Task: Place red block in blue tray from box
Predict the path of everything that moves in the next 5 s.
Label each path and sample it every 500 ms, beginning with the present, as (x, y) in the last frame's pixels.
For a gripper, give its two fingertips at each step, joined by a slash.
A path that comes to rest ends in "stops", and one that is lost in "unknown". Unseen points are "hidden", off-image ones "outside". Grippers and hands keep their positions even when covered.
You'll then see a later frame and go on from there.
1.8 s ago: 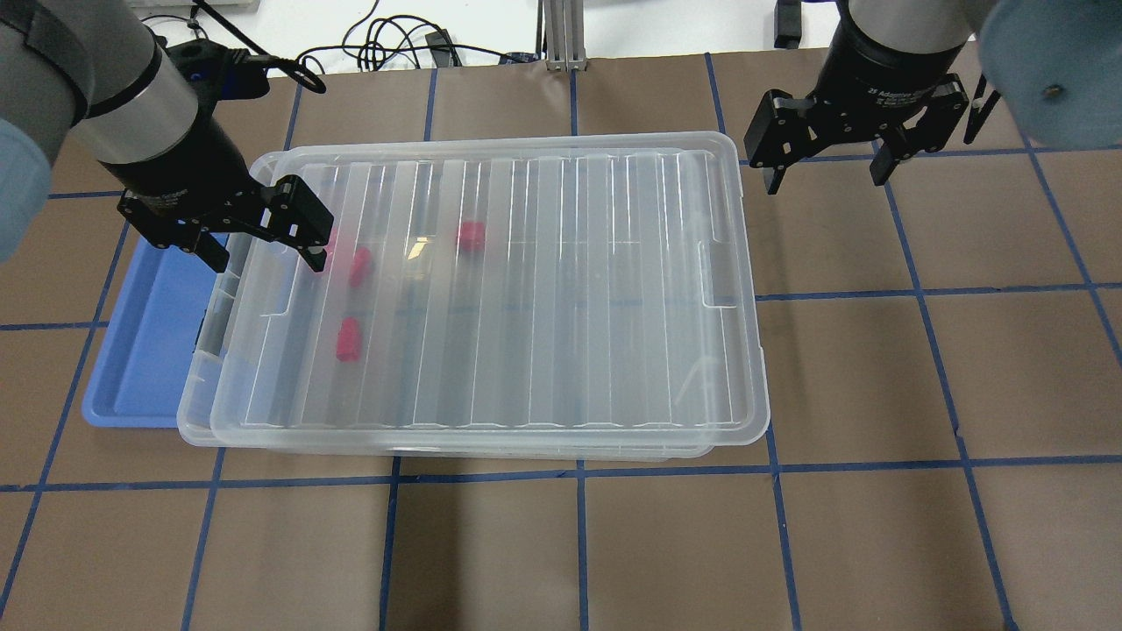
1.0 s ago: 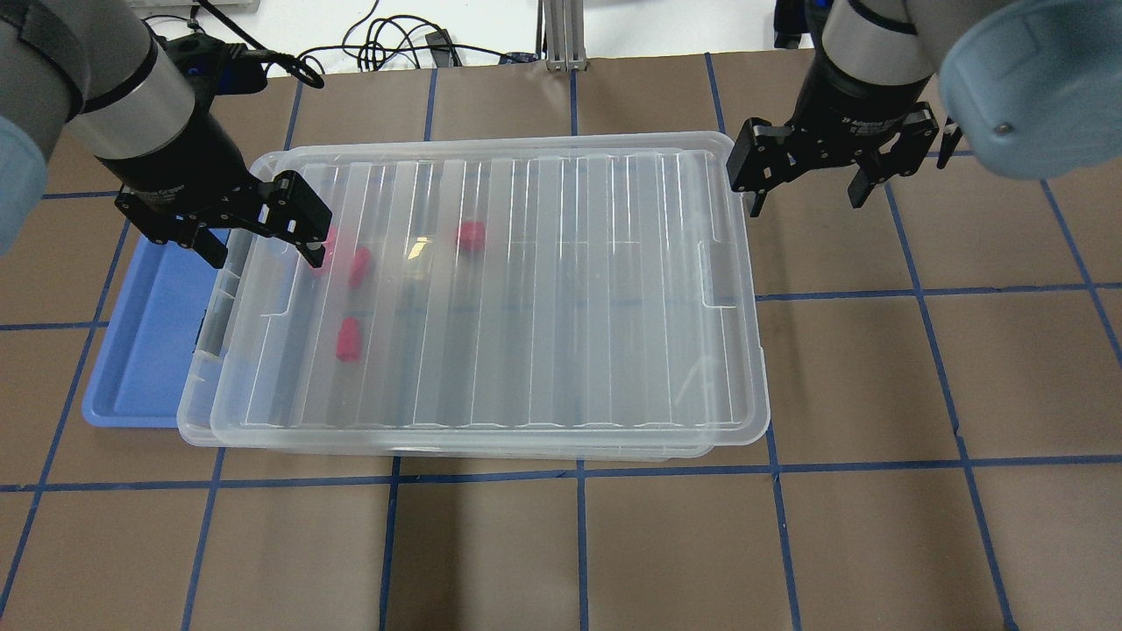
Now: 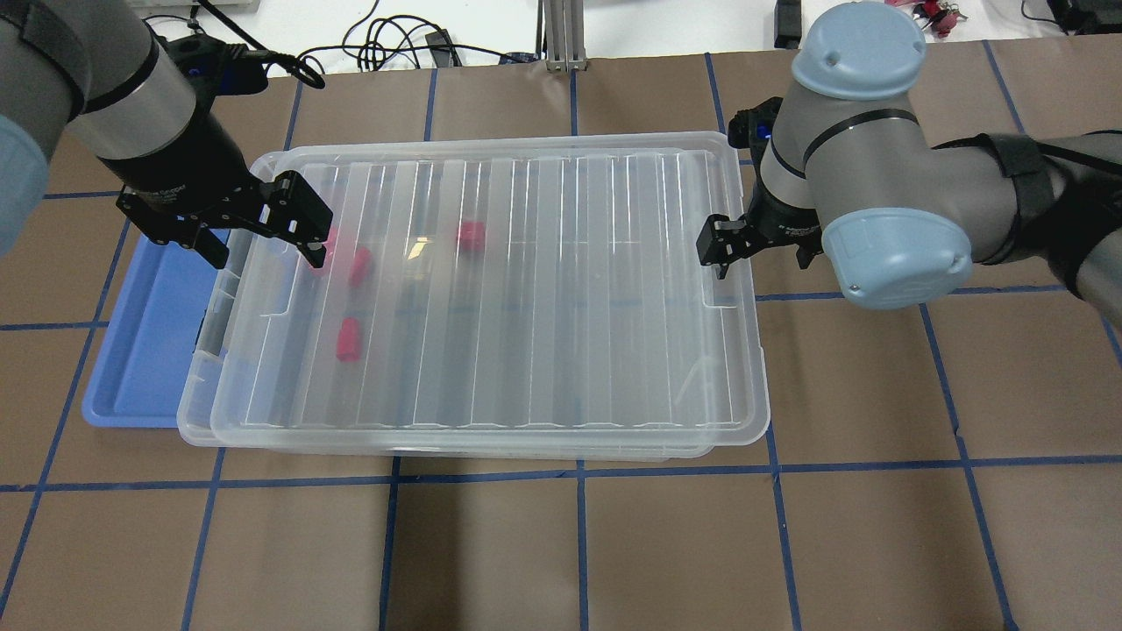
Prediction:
clear plastic box lid: (494, 289) (548, 289) (594, 290) (621, 292) (637, 294) (649, 294) stops
robot's left gripper: (231, 262)/(319, 260) (234, 265)/(321, 263) (220, 263)/(307, 259) (174, 262)/(260, 251) (194, 253)/(273, 242) (237, 272)/(301, 263) (264, 299)/(317, 292) (285, 309)/(336, 302) (304, 319)/(353, 314) (316, 335)/(364, 330) (325, 346)/(369, 341)
robot's right gripper: (729, 267)/(804, 260) (785, 266)/(863, 257) (831, 272)/(911, 257) (862, 274)/(945, 258) (881, 276)/(966, 259) (892, 276)/(977, 258) (897, 274)/(983, 256) (854, 226)/(944, 211) (812, 175)/(907, 168) (810, 165)/(905, 158) (810, 164)/(905, 158)

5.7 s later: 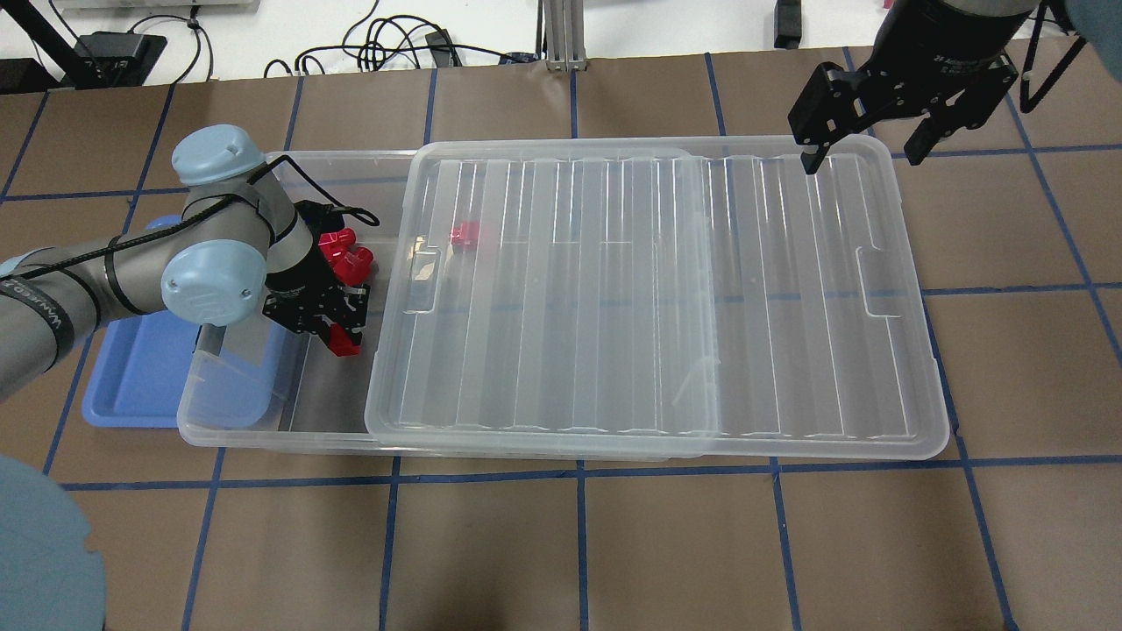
clear plastic box lid: (656, 294) (656, 294) (656, 294) (656, 294) (656, 294) (656, 294) (656, 294) (647, 294) (609, 293) (553, 292) (501, 293)
red block: (344, 337) (323, 305) (235, 219) (153, 198) (123, 235) (157, 268) (183, 286) (193, 293) stops
robot's left gripper: (336, 345)/(358, 342) (303, 295)/(327, 291) (221, 213)/(250, 208) (108, 210)/(137, 206) (113, 242)/(138, 238) (148, 276)/(171, 272) (176, 293)/(197, 290) (190, 300)/(210, 297) (189, 304)/(217, 300) (138, 274)/(197, 270) (98, 209)/(165, 207)
robot's right gripper: (811, 164)/(906, 158) (810, 165)/(905, 158) (810, 165)/(905, 158) (810, 169)/(905, 162) (826, 168)/(922, 161) (935, 195)/(1025, 185) (933, 271)/(1012, 259) (919, 287)/(997, 275) (875, 281)/(950, 271) (806, 278)/(879, 264) (758, 280)/(831, 266)

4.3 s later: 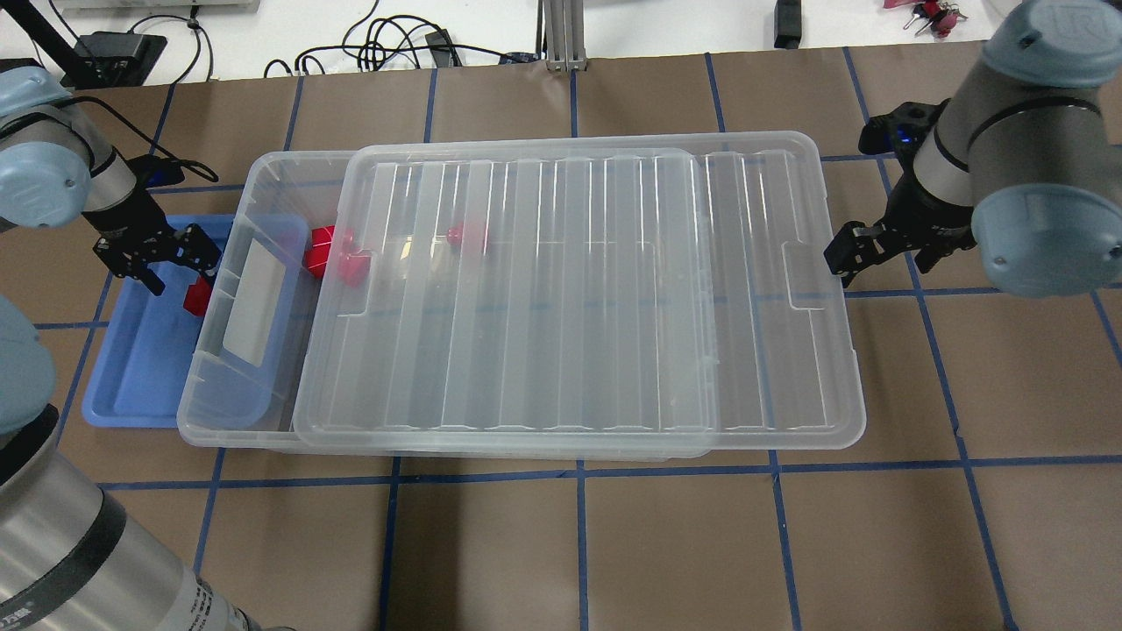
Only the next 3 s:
clear plastic box lid: (580, 291) (511, 293) (497, 292) (490, 291) stops
robot's left gripper: (163, 290)/(214, 285) (101, 238)/(166, 237) (126, 169)/(200, 167) (192, 157)/(279, 155) (236, 204)/(323, 205) (231, 211)/(319, 211) (229, 213)/(316, 212)
robot's right gripper: (834, 278)/(908, 265) (771, 281)/(844, 267) (751, 277)/(823, 263) (758, 218)/(838, 203) (754, 171)/(850, 154) (759, 172)/(858, 158) (740, 170)/(837, 165)

